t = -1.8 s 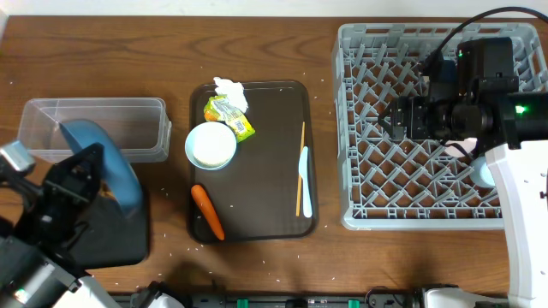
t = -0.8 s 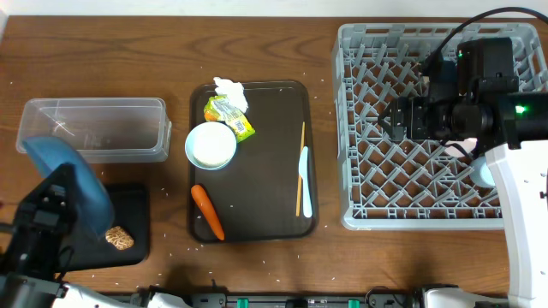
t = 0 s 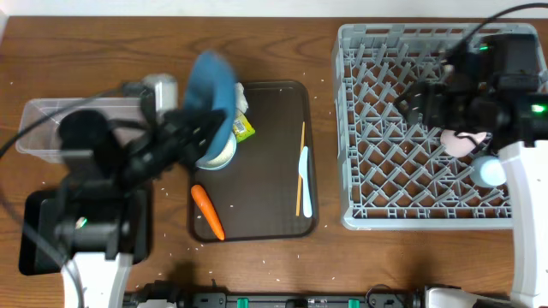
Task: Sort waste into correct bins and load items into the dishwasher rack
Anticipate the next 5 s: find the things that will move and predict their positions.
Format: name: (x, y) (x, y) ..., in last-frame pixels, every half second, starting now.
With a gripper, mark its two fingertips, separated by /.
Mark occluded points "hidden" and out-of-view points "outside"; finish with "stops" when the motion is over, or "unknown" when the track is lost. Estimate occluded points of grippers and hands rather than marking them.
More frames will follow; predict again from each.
blue plate: (210, 107) (294, 77) (355, 70) (380, 65) (390, 72) (388, 72) (387, 69) (397, 78) (407, 86) (414, 83) (407, 93)
robot's left gripper: (232, 106)/(232, 106) (318, 55)/(319, 55) (365, 63)/(366, 63) (378, 57)/(379, 57) (392, 57)/(393, 57) (376, 48)/(376, 48) (385, 50)/(385, 50) (402, 66)/(402, 66) (405, 66)/(405, 66) (414, 62)/(414, 61) (406, 68)/(407, 67)
robot's right gripper: (404, 102)/(441, 110) (486, 97)/(521, 126) (488, 99)/(522, 129) (486, 103)/(520, 134) (484, 108)/(518, 138) (482, 111)/(517, 140) (482, 111)/(517, 141) (480, 115)/(515, 145) (477, 118)/(513, 148) stops

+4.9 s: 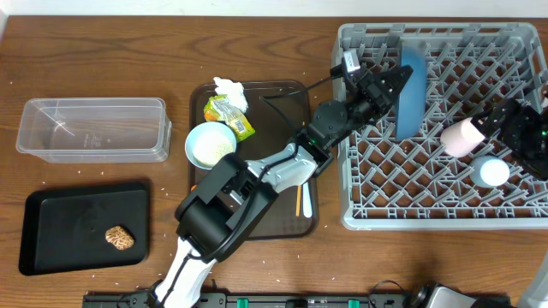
blue plate: (411, 92) (397, 96) (391, 98) stops
light blue bowl: (211, 145) (211, 145) (211, 145) (211, 145) (211, 145) (211, 145) (211, 145) (208, 146) (205, 146) (162, 171) (118, 196)
white rice: (212, 148) (212, 148) (212, 148) (212, 148) (212, 148) (212, 148) (212, 148) (209, 148) (204, 149) (160, 177) (116, 204)
robot's left gripper: (409, 68)/(410, 68) (402, 67)/(409, 53) (377, 91)/(407, 73) (228, 117)/(271, 104) (190, 139)/(235, 139) (206, 144)/(238, 149) (227, 146)/(240, 149) (235, 153)/(236, 153) (230, 144)/(231, 144) (198, 149)/(199, 149) (132, 175)/(133, 174)
robot's right gripper: (476, 121)/(512, 151) (476, 120)/(512, 150) (476, 117)/(511, 146) (466, 109)/(502, 132) (388, 114)/(425, 117) (383, 116)/(416, 119) stops

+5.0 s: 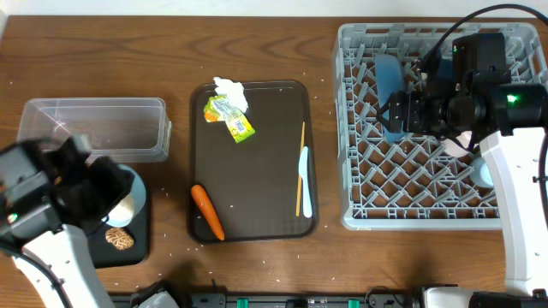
light blue bowl: (118, 196) (102, 202) (103, 206) (104, 207) (105, 208) (101, 207) (117, 183) (138, 154) (232, 97) (291, 78) (313, 60)
white rice: (116, 204) (110, 219) (111, 230) (109, 232) (106, 232) stops
robot's left gripper: (132, 175)/(133, 174) (101, 189)/(101, 188) (100, 198)/(100, 198) (103, 199)/(103, 199) (105, 201)/(105, 200) (101, 200)/(101, 199) (102, 197)/(102, 197) (142, 164)/(142, 164) (242, 112)/(242, 113) (298, 76)/(298, 77) (320, 63)/(320, 63)

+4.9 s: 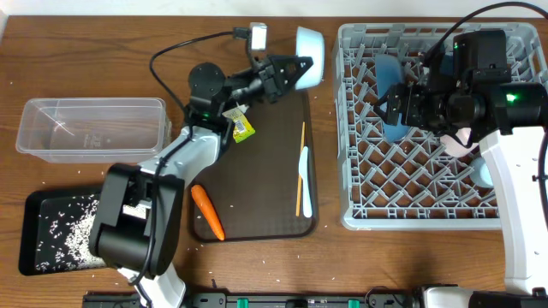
light blue bowl: (309, 58) (330, 68) (344, 70) (358, 73) (358, 74) (360, 77) (360, 78) (356, 81) (353, 85) (350, 89) (349, 89)
robot's left gripper: (313, 59)/(313, 60) (332, 68)/(333, 68) (337, 71)/(337, 71) (363, 75)/(363, 75) (363, 79)/(363, 79) (365, 79)/(365, 79) (365, 80)/(365, 80) (362, 80)/(362, 80) (344, 78)/(349, 79) (314, 75)/(324, 76) (286, 62)/(293, 60)
robot's right gripper: (378, 108)/(415, 115) (378, 111)/(415, 119) (378, 113)/(415, 121) (378, 119)/(415, 126) (378, 121)/(416, 129) stops

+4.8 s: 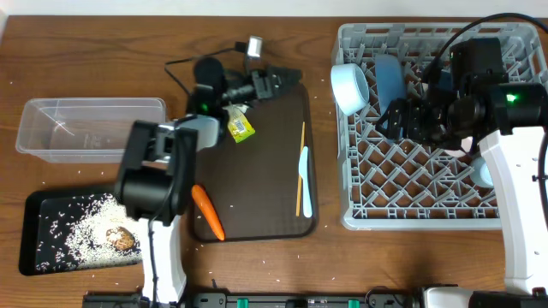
orange carrot: (208, 211) (208, 211) (208, 211) (208, 211) (208, 211) (208, 211) (209, 211) (199, 209) (152, 214) (123, 215) (117, 211)
robot's left gripper: (292, 75)/(300, 72) (272, 80)/(291, 73) (207, 137)/(249, 135) (203, 143)/(245, 138) (197, 168)/(230, 162) (193, 210)/(219, 198) (202, 210)/(217, 203) (201, 214)/(205, 212) (135, 211)/(139, 205) (106, 213)/(108, 207) (109, 216)/(123, 182)
robot's right gripper: (380, 126)/(418, 134) (379, 123)/(418, 131) (379, 116)/(419, 123) (370, 120)/(407, 124) (369, 124)/(407, 127) (369, 122)/(408, 125) (369, 123)/(408, 126) (368, 123)/(408, 126) (368, 122)/(408, 125) (368, 124)/(409, 127) (369, 125)/(412, 128)

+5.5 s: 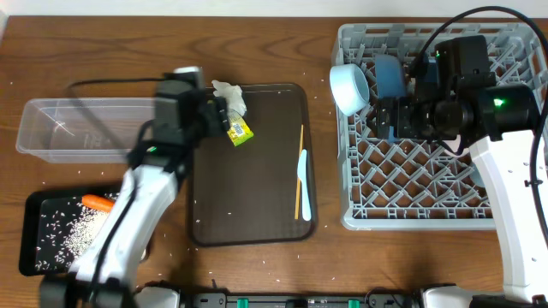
yellow-green snack wrapper: (228, 121) (228, 123) hidden hidden hidden (112, 135) (112, 135) (112, 135) (112, 135) (112, 135) hidden
crumpled white napkin: (230, 97) (232, 98) (232, 98) (232, 98) (232, 98) (232, 98) (232, 98) (230, 98) hidden (136, 135) (139, 143)
robot's left gripper: (198, 104)/(227, 100) (213, 111)/(239, 110) (223, 129)/(226, 129) (153, 95)/(154, 94) (101, 119)/(140, 98) (187, 86)/(223, 78) (216, 99)/(248, 94) (231, 106)/(232, 106) (153, 97)/(154, 97) (98, 144)/(127, 114) (109, 174)/(146, 143)
robot's right gripper: (371, 121)/(415, 124) (371, 125)/(415, 128) (371, 125)/(415, 128) (371, 125)/(415, 128) (371, 126)/(415, 129) (371, 125)/(415, 128) (371, 124)/(415, 127) (371, 124)/(415, 128) (371, 124)/(415, 128) (371, 124)/(414, 128) (315, 128)/(348, 119)

